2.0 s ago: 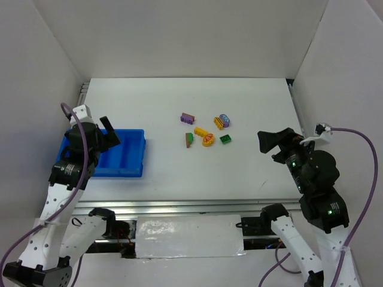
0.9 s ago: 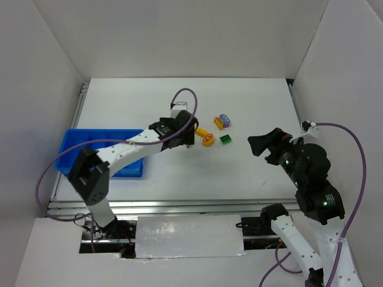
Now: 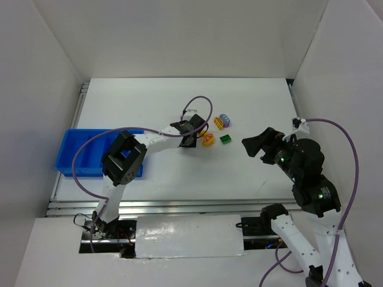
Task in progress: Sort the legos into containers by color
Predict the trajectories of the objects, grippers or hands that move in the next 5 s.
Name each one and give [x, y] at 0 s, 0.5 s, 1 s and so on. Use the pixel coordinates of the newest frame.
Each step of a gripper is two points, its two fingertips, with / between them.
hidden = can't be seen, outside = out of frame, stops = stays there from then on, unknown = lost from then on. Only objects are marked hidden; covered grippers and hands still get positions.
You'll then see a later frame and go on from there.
green sloped lego brick: hidden hidden hidden [197, 142] [198, 143] [199, 146] [199, 145] [200, 144] [202, 142] [201, 143] [171, 149]
brown flat lego plate: hidden hidden hidden [193, 141] [194, 142] [195, 143] [195, 142] [196, 141] [193, 140] [178, 136] [122, 114]
robot's left gripper: [181, 143]/[189, 143] [186, 143]/[189, 143] [184, 147]/[186, 147] [193, 147]/[195, 148] [196, 150]/[198, 152] [195, 151]/[198, 153] [194, 150]/[197, 151] [195, 148]/[197, 150] [195, 147]/[197, 149] [179, 143]/[183, 144] [124, 121]/[128, 119]
robot's right gripper: [243, 139]/[260, 144] [241, 139]/[258, 144] [237, 140]/[253, 145] [218, 134]/[229, 139] [196, 143]/[206, 147] [198, 140]/[206, 144] [198, 140]/[204, 143] [199, 140]/[205, 141] [202, 140]/[207, 141] [209, 138]/[214, 138] [172, 146]/[178, 144]

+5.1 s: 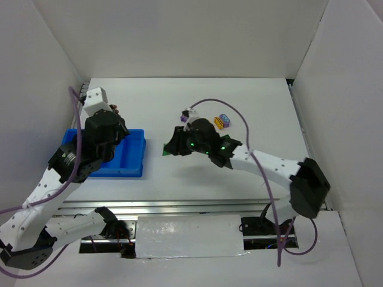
green sloped lego brick: [167, 149] [131, 145] [132, 152] [133, 158] stops
brown flat lego plate: [114, 111] [105, 114] hidden hidden hidden [114, 155] stops
robot's left gripper: [119, 120]/[123, 119] [109, 124]/[113, 123] [104, 126]/[108, 125] [105, 134]/[108, 132] [112, 141]/[115, 139] [111, 155]/[119, 150] [104, 153]/[122, 143] [114, 142]/[135, 137] [119, 144]/[140, 141] stops
robot's right gripper: [165, 148]/[171, 147] [129, 143]/[135, 142] [123, 147]/[137, 144] [140, 147]/[155, 144] [182, 140]/[197, 137] [193, 143]/[208, 140] [206, 137]/[224, 139] [219, 135]/[237, 142] [219, 130]/[235, 139] [221, 137]/[234, 143] [225, 139]/[231, 142]

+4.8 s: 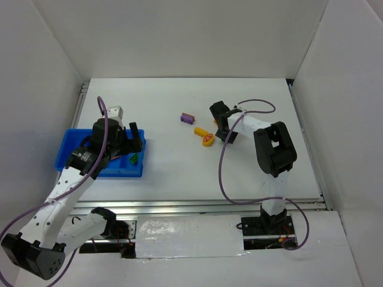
green square lego brick: hidden hidden hidden [128, 139] [133, 146] [137, 145] stops
robot's left gripper: [121, 144]/[142, 142] [113, 144]/[135, 140] [88, 150]/[109, 138] [82, 150]/[103, 137] [83, 149]/[104, 137] [93, 139]/[114, 127] [117, 113]/[138, 107] [127, 111]/[148, 107] [127, 118]/[148, 114] stops
robot's right gripper: [224, 139]/[231, 142] [225, 140]/[232, 143] [165, 129]/[172, 131] [127, 140]/[134, 141] [122, 144]/[138, 146] [157, 124]/[173, 126] [184, 110]/[200, 105] [188, 114]/[200, 107] [183, 122]/[194, 114] [185, 121]/[192, 117] [183, 125]/[188, 122]

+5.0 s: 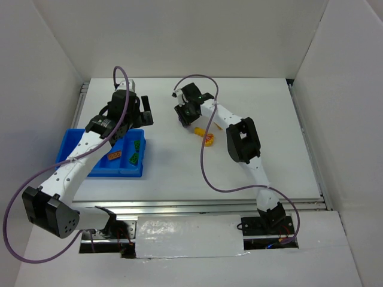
purple lego brick: [184, 122] [184, 111] [170, 125] [164, 134] [162, 134] [161, 134] [163, 137] [163, 146] [163, 150] stops
brown flat lego plate: hidden hidden [173, 122] [166, 129] [164, 129] [162, 129] [166, 134] [169, 144] [169, 150] stops
robot's left gripper: [129, 120]/[150, 117] [140, 118]/[159, 115] [153, 127]/[166, 126] [153, 129]/[165, 128] [155, 130]/[165, 129] [158, 130]/[164, 130] [162, 131]/[166, 132] [166, 139]/[167, 144] [167, 144]/[167, 149] stops
robot's right gripper: [183, 126]/[189, 122] [180, 117]/[187, 114] [168, 133]/[175, 130] [160, 141]/[167, 138] [156, 139]/[164, 135] [156, 139]/[163, 136] [170, 147]/[182, 135] [179, 161]/[179, 145] [169, 148]/[169, 138] [174, 147]/[175, 135] [171, 153]/[170, 143]

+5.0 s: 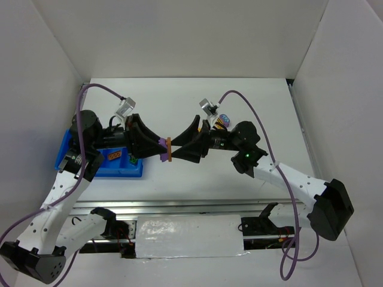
purple lego brick: [163, 149] [163, 150] [164, 152] [164, 152] [158, 140] [123, 117] [109, 99] [108, 102] [102, 112] [96, 123] [91, 135]
brown flat lego plate: [169, 149] [169, 150] [170, 151] [174, 148] [176, 140] [149, 138] [123, 135] [111, 136] [111, 146] [115, 150] [118, 147]
robot's left gripper: [167, 143]/[167, 149] [167, 144]/[167, 150] [167, 145]/[167, 151] [167, 145]/[167, 151] [162, 137]/[164, 143] [113, 105]/[122, 103] [101, 86]/[110, 82] [103, 98]/[111, 93] [93, 103]/[102, 98] [80, 117]/[88, 111] [82, 134]/[90, 129]
robot's right gripper: [171, 153]/[170, 142] [167, 153]/[166, 147] [168, 153]/[166, 147] [174, 151]/[172, 146] [175, 143]/[175, 138] [153, 136]/[157, 134] [118, 136]/[124, 135] [111, 135]/[116, 134] [106, 143]/[113, 142] [109, 146]/[122, 143] [168, 134]/[181, 130]

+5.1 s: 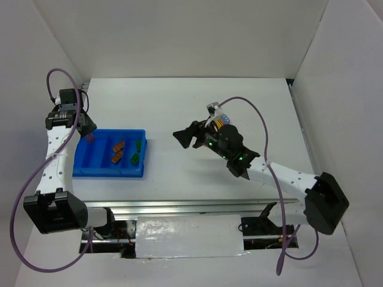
purple lego brick: [90, 137] [94, 148] [93, 150] [97, 153] [98, 154] hidden hidden hidden hidden hidden [98, 154]
yellow lego brick with black stripes: [218, 123] [218, 123] [218, 123] [218, 123] [218, 123] [218, 123] [219, 124] [219, 124] [213, 124] [194, 123] [174, 121]
purple rounded lego with blue pattern: [224, 120] hidden hidden hidden hidden [224, 120] [224, 121] [224, 122] [219, 122] [200, 119] [180, 116]
robot's left gripper: [81, 135]/[89, 130] [88, 148]/[95, 145] [86, 146]/[93, 144] [79, 146]/[99, 139] [96, 137]/[117, 129] [115, 146]/[135, 142] [119, 148]/[138, 145] [119, 148]/[138, 145] [119, 148]/[139, 145] [122, 142]/[141, 139] [145, 122]/[157, 120]
robot's right gripper: [173, 133]/[186, 129] [182, 143]/[192, 134] [184, 145]/[194, 135] [185, 142]/[196, 133] [196, 113]/[215, 113] [212, 123]/[229, 119] [214, 126]/[230, 120] [216, 125]/[229, 121] [217, 129]/[228, 125] [218, 126]/[230, 122] [176, 129]/[188, 120]

